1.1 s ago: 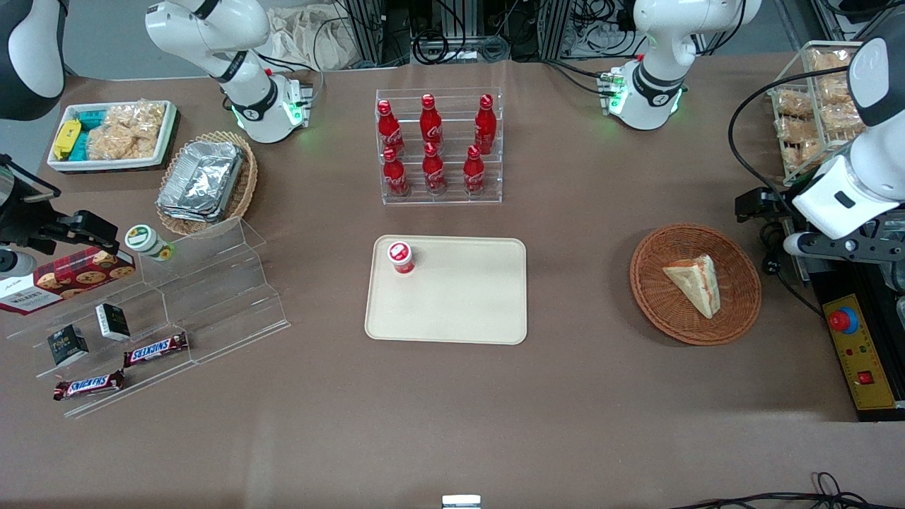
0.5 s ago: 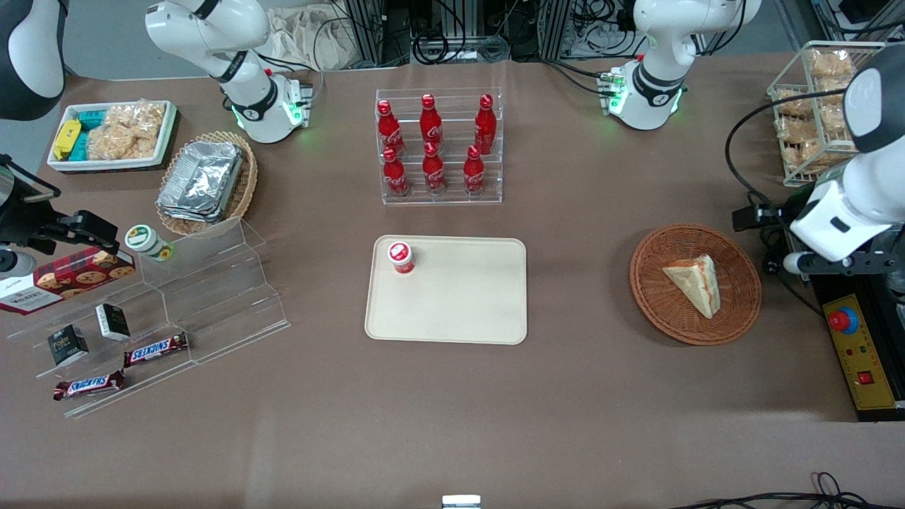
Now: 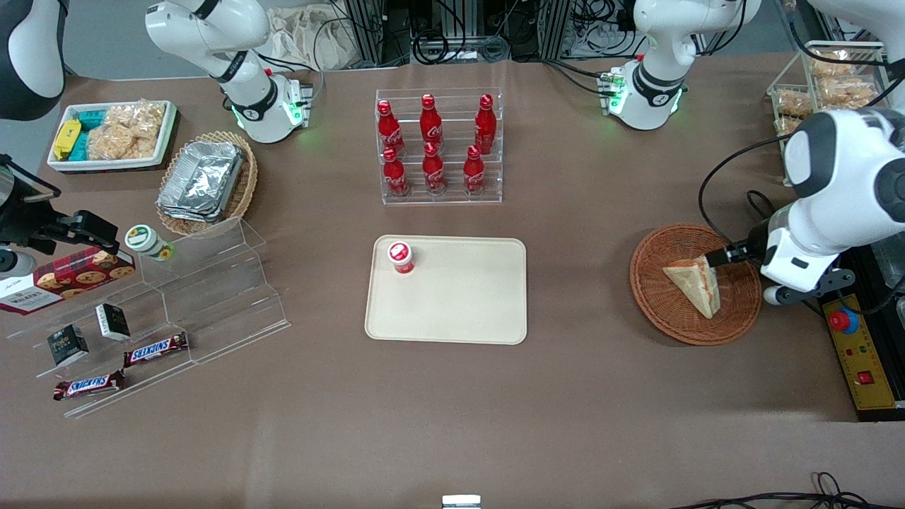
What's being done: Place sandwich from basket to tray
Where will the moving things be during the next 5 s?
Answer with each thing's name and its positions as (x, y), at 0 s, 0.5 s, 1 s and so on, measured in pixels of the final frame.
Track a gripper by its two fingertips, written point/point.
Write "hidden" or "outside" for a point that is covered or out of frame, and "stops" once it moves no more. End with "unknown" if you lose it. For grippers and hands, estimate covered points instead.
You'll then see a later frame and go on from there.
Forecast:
triangular wrapped sandwich: (696, 284) (696, 284) (696, 284) (696, 286) (697, 294) (687, 292) (637, 280) (558, 290) (518, 303) hidden hidden
gripper: (712, 267)/(755, 253) (698, 284)/(727, 261) (698, 287)/(724, 262) (690, 286)/(710, 266) (692, 290)/(701, 282) (690, 286)/(697, 282) (647, 270)/(655, 266) (547, 279)/(555, 277) (504, 291)/(510, 290) (492, 294)/(516, 291) (533, 308)/(576, 297)

